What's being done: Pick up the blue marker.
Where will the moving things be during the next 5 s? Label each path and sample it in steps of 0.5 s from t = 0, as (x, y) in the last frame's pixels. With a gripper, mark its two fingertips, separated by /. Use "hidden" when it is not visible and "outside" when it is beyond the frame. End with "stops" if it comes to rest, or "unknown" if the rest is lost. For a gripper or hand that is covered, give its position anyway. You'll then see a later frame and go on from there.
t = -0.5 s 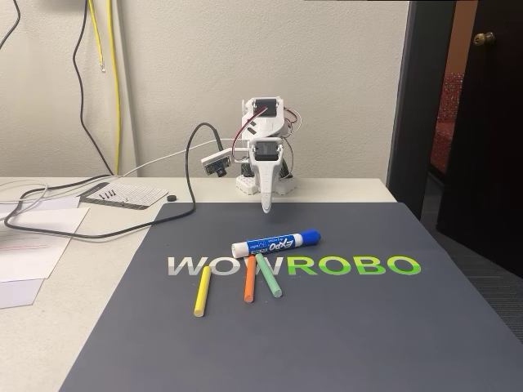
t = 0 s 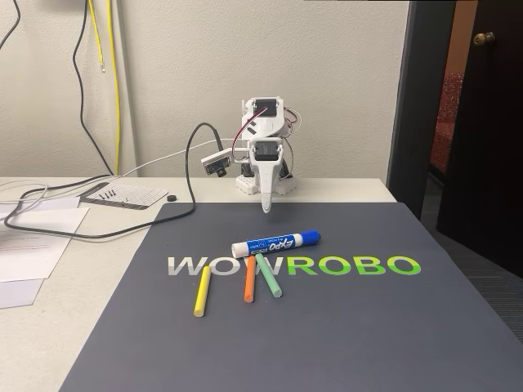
blue Expo marker: (276, 243) (276, 243) (276, 243) (276, 243) (276, 243) (276, 243) (276, 243) (275, 242) (273, 240) (272, 238) (273, 176)
gripper: (266, 213)/(266, 212) (266, 213)/(266, 212) (266, 213)/(266, 212) (266, 213)/(266, 212) (267, 212)/(267, 212) (270, 195)/(270, 195) (269, 222)/(272, 224) (277, 235)/(284, 241) (277, 241)/(284, 249) (277, 242)/(280, 246) (280, 213)/(282, 214)

